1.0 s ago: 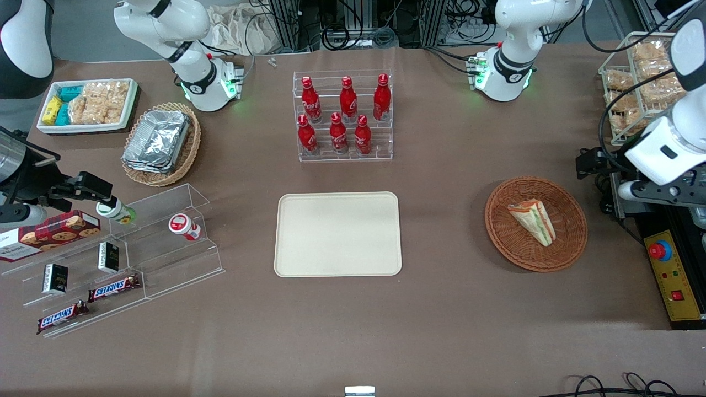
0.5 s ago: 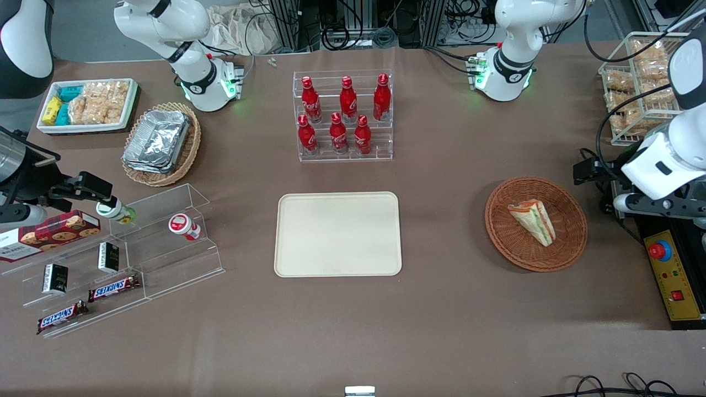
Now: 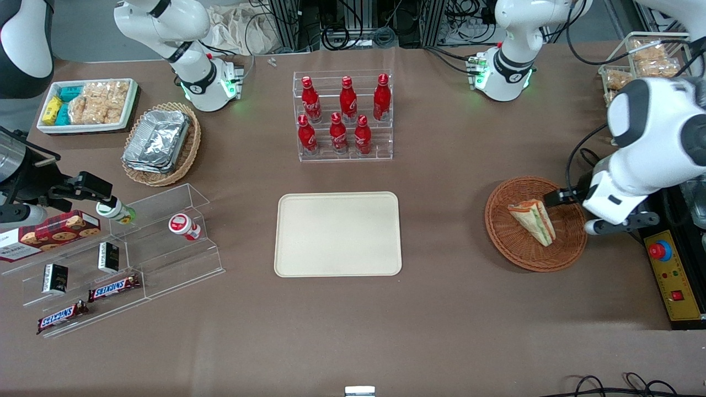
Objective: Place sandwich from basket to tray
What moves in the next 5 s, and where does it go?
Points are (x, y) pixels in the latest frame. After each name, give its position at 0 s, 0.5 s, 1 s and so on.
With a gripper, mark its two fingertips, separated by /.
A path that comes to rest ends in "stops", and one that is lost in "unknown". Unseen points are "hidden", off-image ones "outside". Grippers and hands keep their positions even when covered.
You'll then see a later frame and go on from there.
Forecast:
triangular sandwich: (534, 221) (534, 221) (534, 221) (534, 221) (540, 221) (555, 209) (502, 205) (402, 226) (386, 232) stops
gripper: (547, 206)/(582, 199) (532, 215)/(556, 199) (526, 219)/(547, 201) (524, 225)/(534, 210) (531, 226)/(536, 217) (551, 206)/(556, 199) (490, 191)/(498, 188) (387, 216)/(394, 216) (380, 225)/(386, 225) (376, 229)/(388, 228) (367, 236)/(397, 232)

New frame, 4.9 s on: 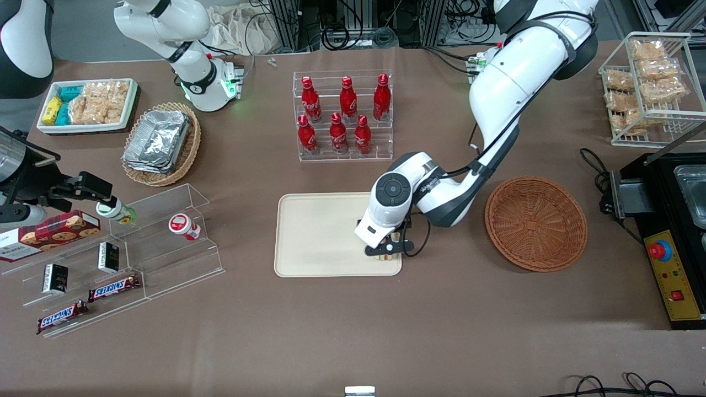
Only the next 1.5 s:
gripper: (368, 234)/(396, 231) (399, 232)/(433, 225) (484, 209)/(525, 204) (571, 206)/(612, 204)

